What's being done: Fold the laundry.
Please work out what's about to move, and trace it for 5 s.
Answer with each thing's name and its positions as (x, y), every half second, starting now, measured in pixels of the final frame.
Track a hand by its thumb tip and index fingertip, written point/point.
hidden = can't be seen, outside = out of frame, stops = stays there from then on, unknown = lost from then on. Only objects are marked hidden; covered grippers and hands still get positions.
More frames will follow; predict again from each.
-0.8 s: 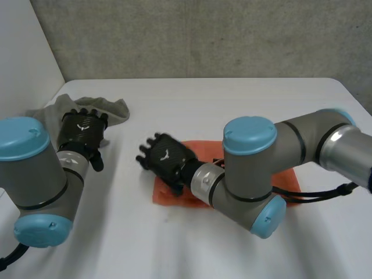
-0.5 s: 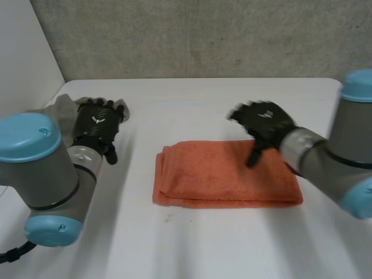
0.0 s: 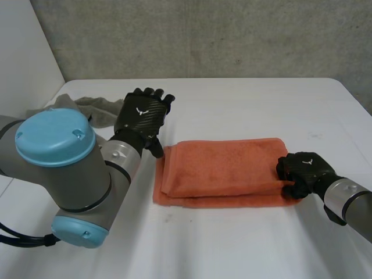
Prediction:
orange towel: (226, 173) (210, 171) (207, 172) (204, 173) (201, 174) (201, 174) (198, 174) (238, 159) (289, 140) (336, 126) (356, 131)
left robot hand: (159, 155)/(171, 98) (138, 160)/(148, 103) (149, 164)/(158, 106) (160, 167)/(169, 110) (171, 170)/(180, 113) (181, 141)/(201, 73) (183, 142)/(204, 73) (182, 144)/(202, 78) (180, 145)/(200, 82) (180, 147)/(198, 86) (179, 146)/(198, 85)
right robot hand: (285, 191)/(281, 174) (228, 170)/(204, 144) (231, 170)/(211, 137) (235, 171)/(218, 130) (238, 172)/(226, 124) (252, 193)/(248, 147) (231, 204)/(228, 161) (268, 180)/(266, 145) (320, 149)/(319, 123) (363, 124)/(362, 106) outside

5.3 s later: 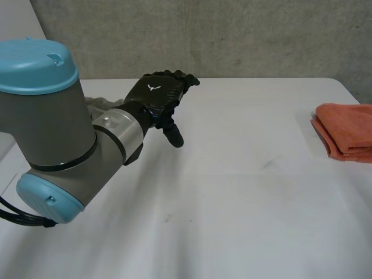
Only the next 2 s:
grey towel: (77, 123) (77, 123) (77, 123) (80, 123) (109, 119)
left robot hand: (178, 145)/(197, 83) (144, 128)/(156, 67) (73, 113)/(78, 67) (64, 123)/(64, 109) (106, 116)/(111, 96)
right robot hand: outside outside (231, 169)/(209, 120) (236, 220)/(209, 170) (264, 194)/(242, 144)

